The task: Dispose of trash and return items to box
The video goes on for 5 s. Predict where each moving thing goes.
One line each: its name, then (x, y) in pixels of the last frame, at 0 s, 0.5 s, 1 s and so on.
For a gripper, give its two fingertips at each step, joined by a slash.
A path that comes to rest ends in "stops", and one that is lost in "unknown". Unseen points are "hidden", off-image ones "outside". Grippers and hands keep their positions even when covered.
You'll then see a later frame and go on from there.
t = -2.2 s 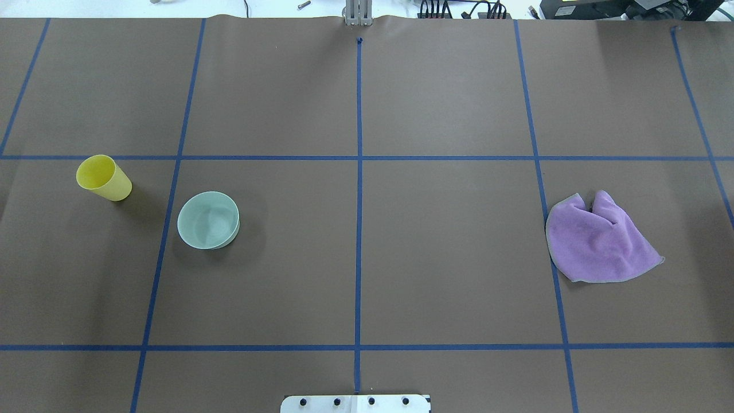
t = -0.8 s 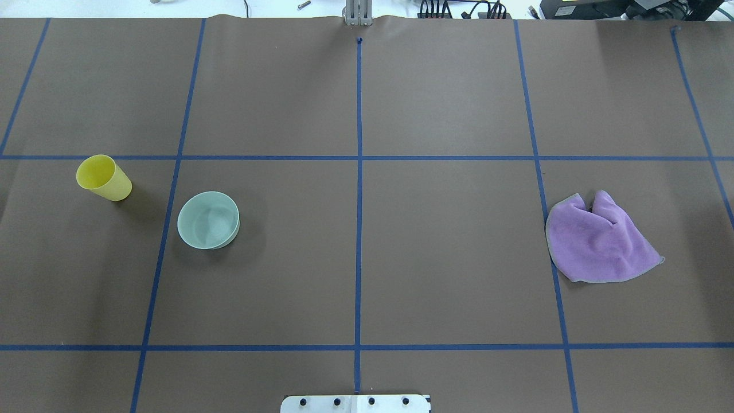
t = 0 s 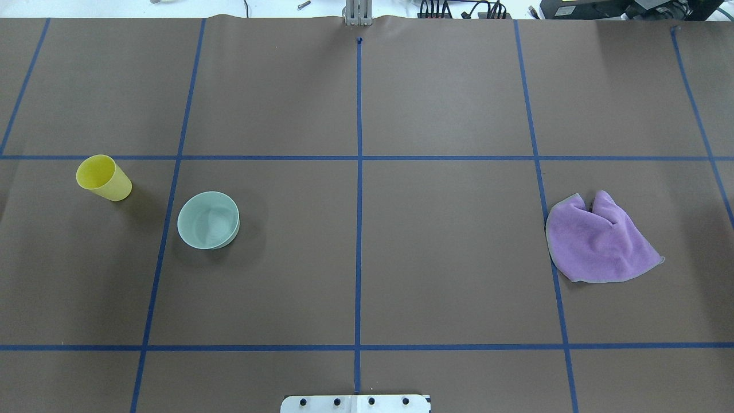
left gripper: outside outside (49, 130)/(10, 140) (87, 152)/(42, 161) (95, 174)/(64, 179) outside outside outside outside outside outside

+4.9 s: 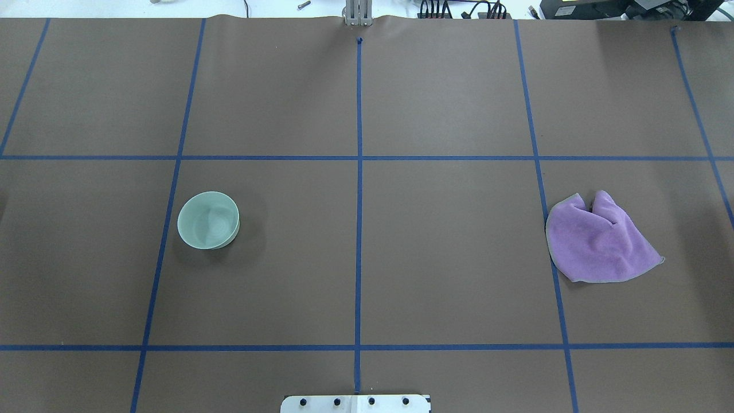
pale green bowl: (209, 220) (209, 220) (209, 220) (209, 220) (209, 220) (209, 220) (209, 220) (209, 220) (217, 220) (173, 213) (93, 202)
left gripper: outside outside outside outside outside outside (145, 191)/(97, 207) (203, 209)/(163, 224) (200, 222)/(185, 229) outside outside

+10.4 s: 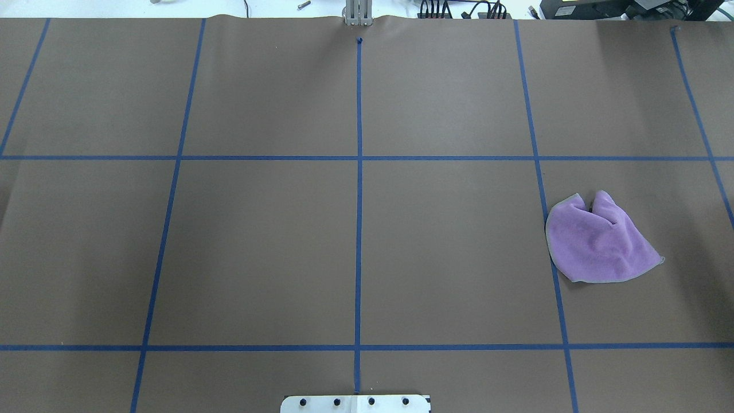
purple cloth: (600, 240) (600, 240) (600, 240) (600, 240) (590, 235) (586, 225) (656, 200) (727, 205) hidden hidden hidden
right gripper: outside (635, 188)/(677, 192) (609, 197)/(650, 199) (581, 215)/(622, 215) (578, 212)/(602, 213) (590, 199)/(596, 201) (642, 172)/(647, 174) outside outside outside outside

